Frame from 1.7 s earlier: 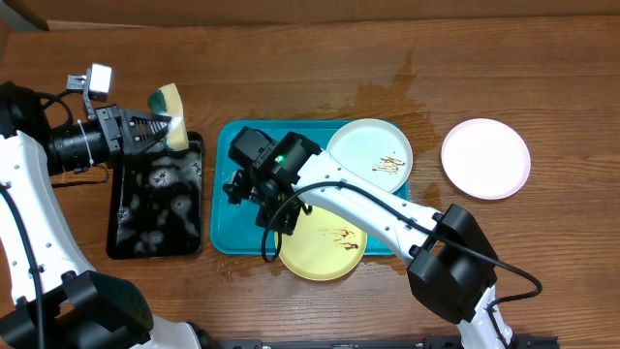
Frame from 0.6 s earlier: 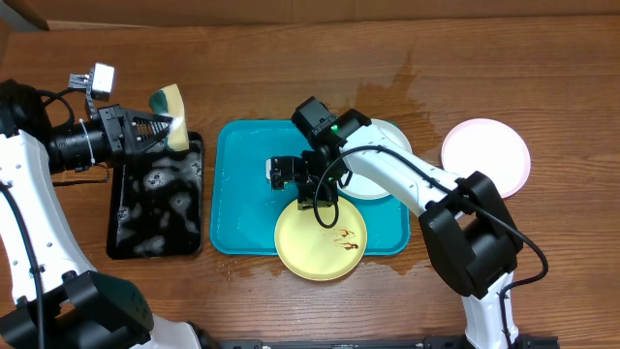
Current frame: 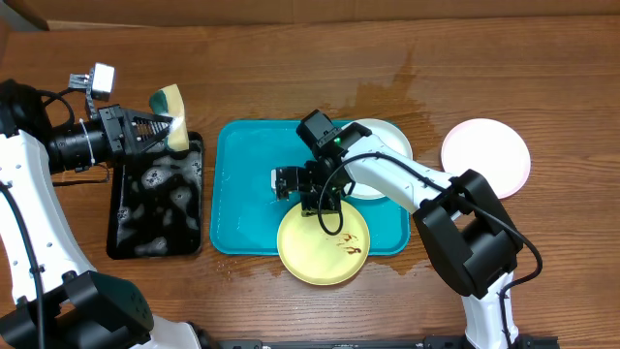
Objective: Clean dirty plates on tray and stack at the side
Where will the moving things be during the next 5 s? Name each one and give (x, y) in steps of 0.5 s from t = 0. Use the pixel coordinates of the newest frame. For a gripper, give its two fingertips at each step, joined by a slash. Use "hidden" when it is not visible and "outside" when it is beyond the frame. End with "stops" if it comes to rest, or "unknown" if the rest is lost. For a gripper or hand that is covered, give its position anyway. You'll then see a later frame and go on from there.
yellow plate: (324, 240) (310, 237) (295, 234) (294, 230) (292, 227) (288, 225) (269, 216) (270, 195) (270, 174) (270, 166) (267, 168)
robot's right gripper: (306, 216)/(305, 201) (306, 213)/(305, 204) (290, 189)/(290, 188) (282, 189)/(292, 172) (286, 192)/(294, 174) (291, 195)/(297, 180) (287, 179)/(287, 179) (304, 168)/(304, 168) (299, 180)/(319, 183) (293, 149)/(312, 142) (296, 148)/(305, 143)

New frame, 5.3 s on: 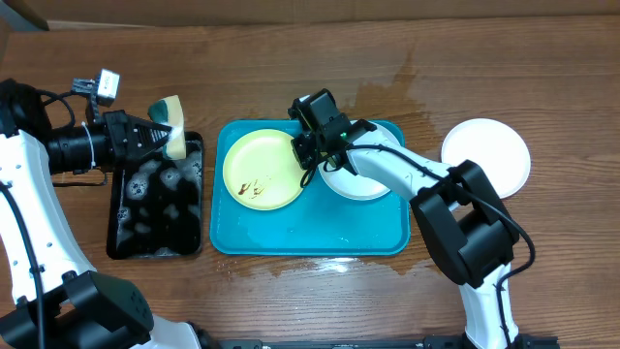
yellow plate: (265, 170) (292, 172) (270, 179) (270, 180) (269, 182) (266, 188) stops
yellow and green sponge: (169, 126) (169, 129) (166, 132) (179, 135) (196, 141) (258, 171) (256, 192) (258, 201) (257, 200) (251, 200) (246, 198)
robot's left gripper: (174, 131)/(174, 131) (173, 134)/(173, 133) (170, 136)/(170, 136) (181, 140)/(181, 140) (197, 135)/(197, 135) (259, 173)/(259, 173) (258, 199)/(258, 199) (266, 200)/(266, 200) (263, 204)/(263, 204) (250, 201)/(250, 201) (243, 199)/(244, 199)
robot's right gripper: (304, 147)/(304, 147) (335, 166)/(335, 166) (321, 176)/(347, 179) (301, 190)/(320, 191) (312, 189)/(312, 189) stops

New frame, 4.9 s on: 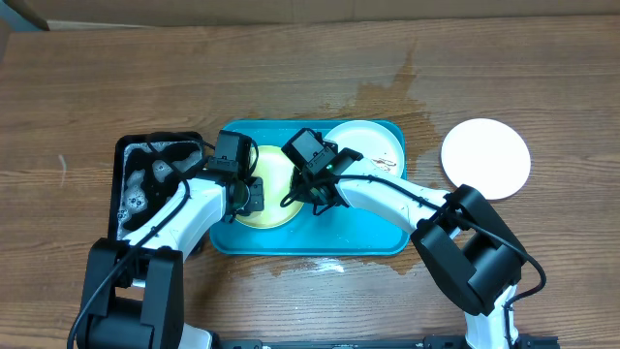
yellow and green sponge: (247, 199) (244, 195) (242, 190) (242, 187) (243, 178) (242, 155) (215, 168) (188, 181) (164, 204) (161, 228) (162, 226)
robot's left gripper: (244, 199)/(245, 199) (240, 195)/(240, 195) (233, 187)/(234, 187) (233, 179)/(233, 179) (233, 169)/(234, 169) (237, 131)/(237, 131) (242, 109)/(242, 109) (217, 160)/(217, 160) (161, 193)/(168, 190) (146, 214)/(189, 193) (155, 196)/(187, 179)

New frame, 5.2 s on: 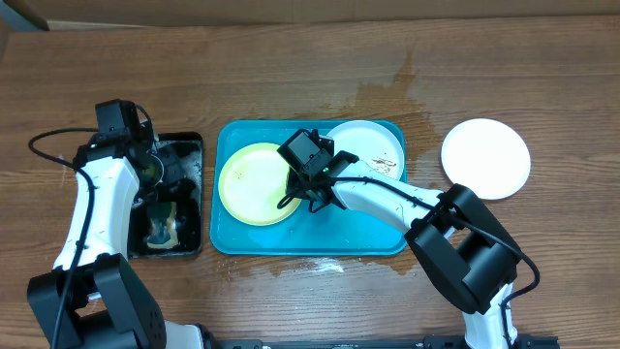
yellow and green sponge: (162, 225) (162, 225) (163, 226) (163, 226) (165, 227) (167, 228) (169, 226) (169, 226) (174, 221) stops
robot's left gripper: (166, 179)/(173, 175) (162, 178)/(186, 167) (151, 210)/(185, 193) (158, 211)/(176, 202) (149, 215)/(179, 200) (158, 235)/(188, 218) (161, 224)/(184, 211) (163, 229)/(184, 217) (155, 214)/(181, 198) (156, 230)/(187, 212) (168, 230)/(182, 221)

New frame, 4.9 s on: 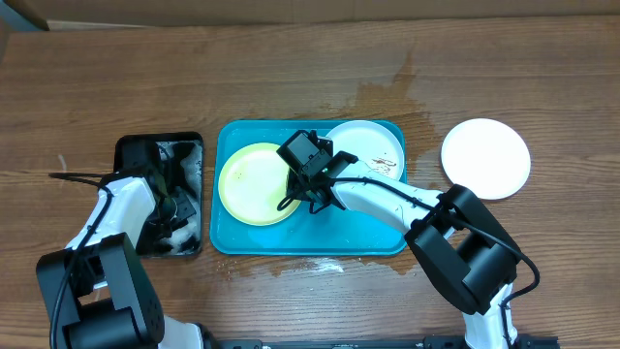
yellow and green sponge: (170, 219) (177, 219) (177, 218) (176, 214) (176, 213) (171, 205) (160, 189) (155, 179) (188, 160) (235, 158) (260, 166)
robot's left gripper: (174, 227)/(177, 225) (149, 202)/(176, 186) (155, 213)/(178, 199) (151, 213)/(180, 196) (164, 217)/(178, 209) (168, 212)/(169, 212) (147, 179)/(147, 178) (152, 177)/(152, 177) (181, 160)/(181, 160) (262, 150)/(262, 150) (273, 174)/(274, 174)

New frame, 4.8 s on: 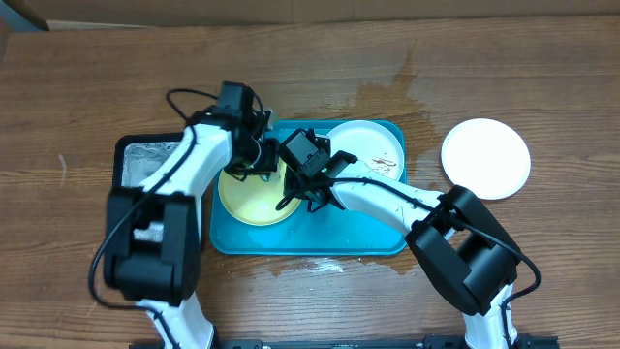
yellow and green sponge: (260, 165) (260, 168) (260, 171) (256, 171) (251, 171) (247, 170) (249, 167) (252, 163) (256, 175) (268, 187) (266, 182)
robot's left gripper: (273, 167)/(273, 167) (273, 174)/(273, 174) (270, 175)/(271, 175) (260, 173)/(260, 173) (242, 173)/(242, 173) (235, 172)/(235, 172) (248, 160)/(249, 160) (251, 160)/(252, 160) (262, 167)/(262, 167) (272, 190)/(272, 190) (266, 186)/(267, 186)
robot's right gripper: (293, 184)/(313, 187) (297, 185)/(309, 186) (302, 186)/(302, 186) (302, 186)/(302, 186) (302, 186)/(302, 186) (304, 186)/(304, 186) (308, 183)/(309, 184) (302, 179)/(319, 182) (303, 180)/(319, 183) (311, 183)/(311, 183) (309, 184)/(310, 184)

